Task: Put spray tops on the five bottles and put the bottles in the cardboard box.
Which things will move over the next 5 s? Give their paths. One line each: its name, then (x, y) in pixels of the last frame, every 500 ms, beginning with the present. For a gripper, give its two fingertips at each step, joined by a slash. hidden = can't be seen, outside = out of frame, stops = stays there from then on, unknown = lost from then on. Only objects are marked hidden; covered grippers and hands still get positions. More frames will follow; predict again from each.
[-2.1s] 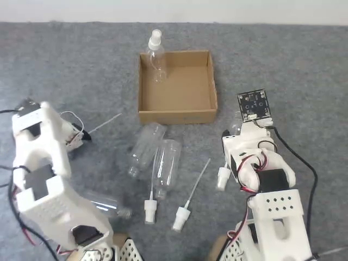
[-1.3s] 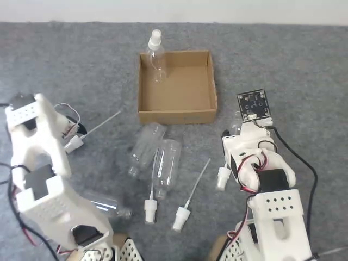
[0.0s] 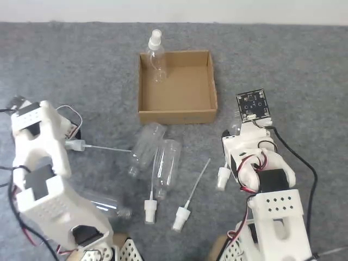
white spray top with tube: (88, 146) (88, 147) (86, 151) (84, 156) (78, 146) (69, 134) (63, 126) (60, 121) (63, 110) (73, 102) (92, 106)
clear plastic bottle: (239, 133) (239, 133) (239, 133) (239, 133) (237, 134) (232, 135) (229, 136) (227, 139) (215, 144) (203, 148) (186, 156)
left gripper: (65, 151)/(78, 137) (65, 151)/(77, 137) (65, 151)/(75, 139) (65, 151)/(73, 141) (60, 141)/(67, 132) (52, 129)/(59, 119) (44, 119)/(51, 108) (35, 109)/(43, 97) (38, 99)/(47, 86) (45, 92)/(54, 76) (64, 92)/(72, 78)
right gripper: (226, 129)/(251, 126) (226, 129)/(251, 126) (226, 129)/(251, 126) (226, 129)/(251, 126) (223, 130)/(248, 127) (217, 133)/(243, 127) (214, 134)/(240, 127) (211, 135)/(238, 126) (199, 142)/(225, 130) (188, 149)/(212, 134) (172, 161)/(191, 141)

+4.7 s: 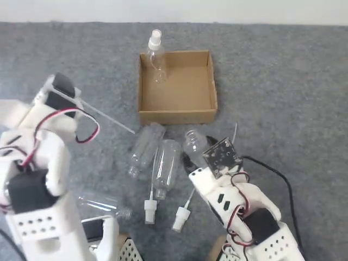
white spray top with tube: (81, 101) (99, 109) (114, 113) (119, 118) (138, 128) (151, 135) (162, 140) (166, 141) (168, 141) stops
clear plastic bottle: (198, 151) (177, 159) (176, 160) (174, 162) (174, 162) (175, 161) (176, 159) (177, 158) (178, 158) (181, 157) (182, 157)
left gripper: (51, 90)/(58, 73) (72, 94)/(80, 82) (87, 96)/(97, 85) (94, 102)/(104, 91) (120, 110)/(132, 103) (136, 116)/(150, 111) (151, 122)/(165, 120) (155, 123)/(170, 122) (155, 123)/(173, 125) (151, 127)/(174, 133) (131, 122)/(157, 125)
right gripper: (183, 152)/(206, 136) (164, 166)/(182, 145) (163, 167)/(181, 146) (160, 170)/(177, 148) (160, 170)/(177, 148) (161, 169)/(179, 148) (163, 168)/(181, 146) (164, 167)/(182, 145) (165, 166)/(183, 143) (165, 162)/(184, 140) (165, 159)/(185, 139)

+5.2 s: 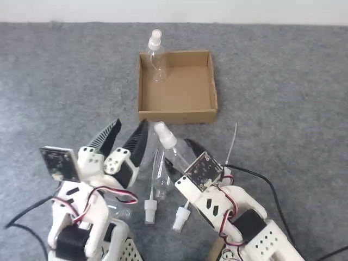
white spray top with tube: (170, 141) (169, 138) (174, 141) (180, 146) (184, 144) (187, 141) (195, 137) (204, 130) (214, 121) (223, 111) (201, 89)
clear plastic bottle: (182, 157) (181, 154) (180, 153) (181, 152) (184, 149) (186, 146) (194, 141) (202, 133) (208, 121) (214, 108) (198, 95)
left gripper: (119, 118)/(146, 118) (119, 114)/(145, 113) (132, 116)/(157, 118) (141, 121)/(165, 126) (104, 119)/(128, 117) (67, 116)/(91, 109) (64, 123)/(87, 114) (68, 128)/(90, 120) (69, 128)/(92, 120) stops
right gripper: (164, 158)/(184, 139) (161, 151)/(182, 132) (161, 149)/(182, 129) (163, 149)/(185, 129) (168, 147)/(189, 129) (173, 145)/(194, 128) (180, 141)/(202, 126) (187, 133)/(211, 118) (192, 122)/(220, 106) (197, 111)/(229, 94) (181, 95)/(212, 79)

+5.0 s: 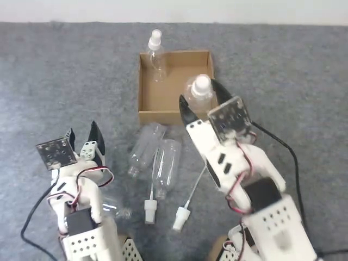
white spray top with tube: (201, 89) (182, 67) (161, 61) (154, 60) (152, 62) stops
clear plastic bottle: (198, 95) (182, 80) (164, 74) (157, 74) (155, 76) stops
right gripper: (181, 95)/(212, 79) (168, 78)/(195, 66) (152, 77)/(176, 64) (145, 76)/(168, 64) (142, 77)/(165, 65) (141, 76)/(164, 66) (140, 74)/(165, 65) (141, 82)/(169, 71) (146, 94)/(174, 81) (151, 99)/(178, 85) (158, 100)/(185, 86)

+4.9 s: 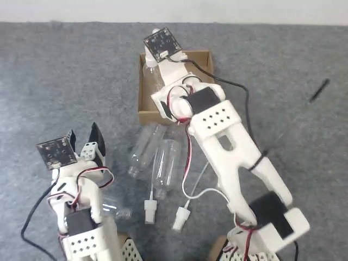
clear plastic bottle: (167, 167) (167, 167) (167, 167) (167, 167) (167, 167) (167, 167) (166, 167) (167, 167) (174, 168) (187, 162) (208, 147)
left gripper: (72, 129)/(95, 121) (72, 129)/(95, 121) (67, 130)/(90, 122) (66, 131)/(88, 122) stops
right gripper: (156, 98)/(183, 84) (164, 108)/(192, 94) (172, 125)/(200, 110) (166, 137)/(193, 126) (159, 150)/(187, 142) (153, 158)/(182, 153) (153, 159)/(179, 157) (156, 157)/(178, 156) (165, 155)/(186, 156) (182, 146)/(201, 155) (212, 133)/(223, 151)

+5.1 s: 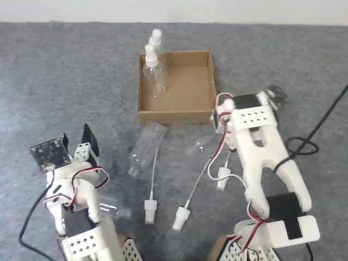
clear plastic bottle: (213, 144) (218, 141) (218, 142) (219, 145) (220, 141) (221, 142) stops
white spray top with tube: (227, 163) (227, 163) (228, 163) (230, 165) (234, 165) stops
white spray top with tube: (189, 202) (189, 202) (189, 202) (192, 204) (204, 213) stops
right gripper: (219, 130)/(228, 150) (225, 130)/(229, 151) (226, 131)/(230, 152) (227, 133)/(233, 158) (226, 130)/(235, 161) (224, 126)/(240, 151) (221, 123)/(244, 141) (218, 122)/(248, 131) (217, 127)/(247, 122) (221, 134)/(241, 111) (221, 141)/(228, 113)

